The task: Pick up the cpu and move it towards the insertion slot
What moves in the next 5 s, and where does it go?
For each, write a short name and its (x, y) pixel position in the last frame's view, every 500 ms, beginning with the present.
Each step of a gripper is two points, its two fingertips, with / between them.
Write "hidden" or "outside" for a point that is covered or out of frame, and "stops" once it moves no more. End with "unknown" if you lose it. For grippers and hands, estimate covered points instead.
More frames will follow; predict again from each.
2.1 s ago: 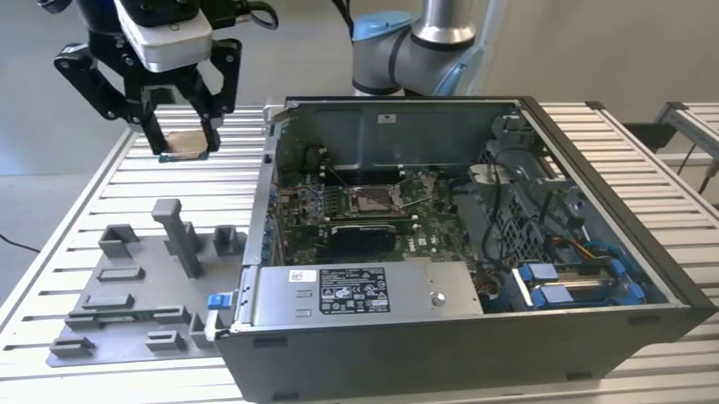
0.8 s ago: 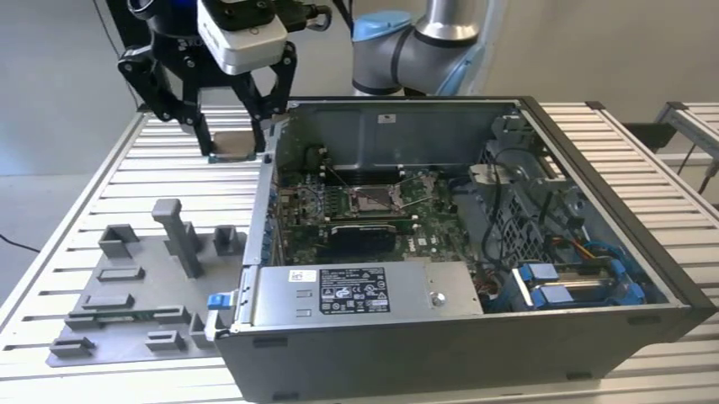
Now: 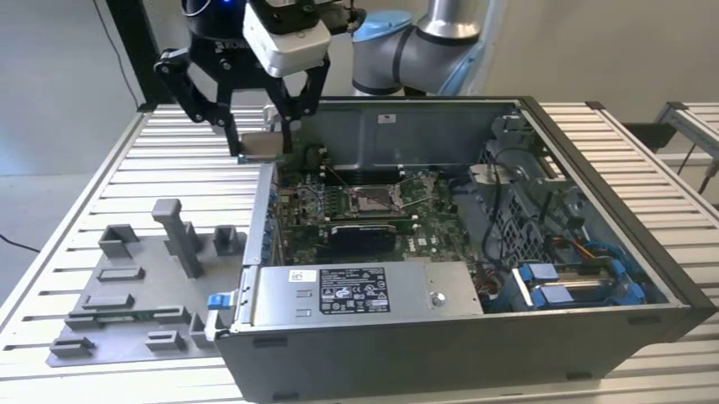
square CPU chip: (262, 146) (285, 147) (307, 148) (330, 148) (352, 150) (370, 151) (385, 151) (400, 151) (405, 150) (405, 146) (404, 140)
gripper: (262, 153)/(262, 153) (284, 154)/(284, 154) (305, 156)/(305, 156) (327, 157)/(327, 157) (348, 158)/(348, 158) (369, 160)/(369, 160) (389, 161)/(389, 161) (399, 161)/(399, 161) (400, 160)/(400, 160) (401, 156)/(401, 156) (399, 149)/(399, 149)

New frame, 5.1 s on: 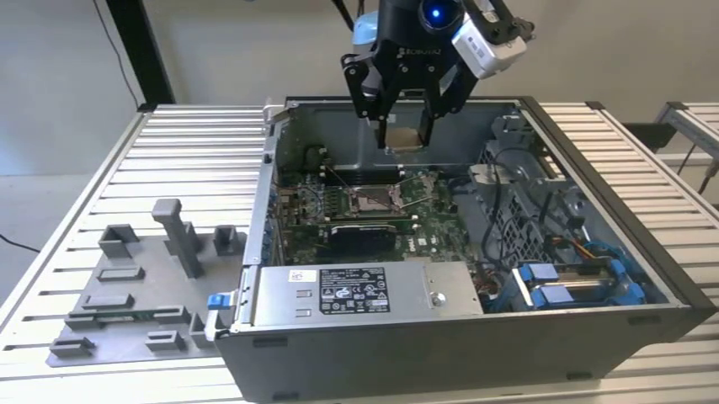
square CPU chip: (403, 139) (402, 133) (400, 130) (399, 127) (399, 125) stops
gripper: (399, 148)/(399, 148) (397, 141)/(397, 141) (397, 136)/(397, 136) (397, 136)/(397, 136) (396, 133)/(396, 133) stops

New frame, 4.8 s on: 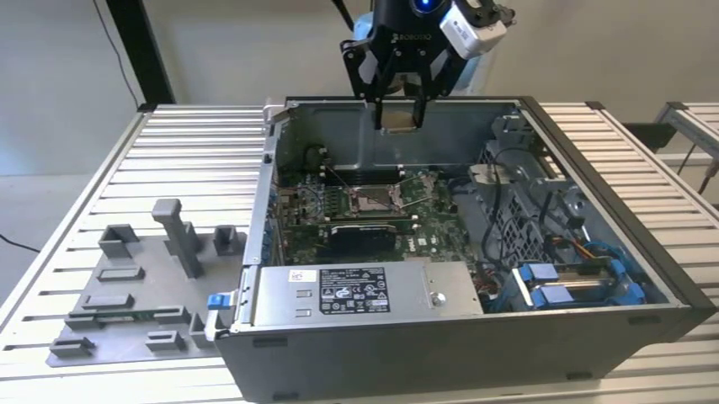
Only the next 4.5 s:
square CPU chip: (398, 121) (397, 119) (395, 115) (393, 111) (391, 108) (389, 106) stops
gripper: (395, 129)/(395, 129) (394, 127)/(394, 127) (392, 123)/(392, 123) (390, 118)/(390, 118) (388, 117)/(388, 117) (386, 114)/(386, 114) (385, 110)/(385, 110) stops

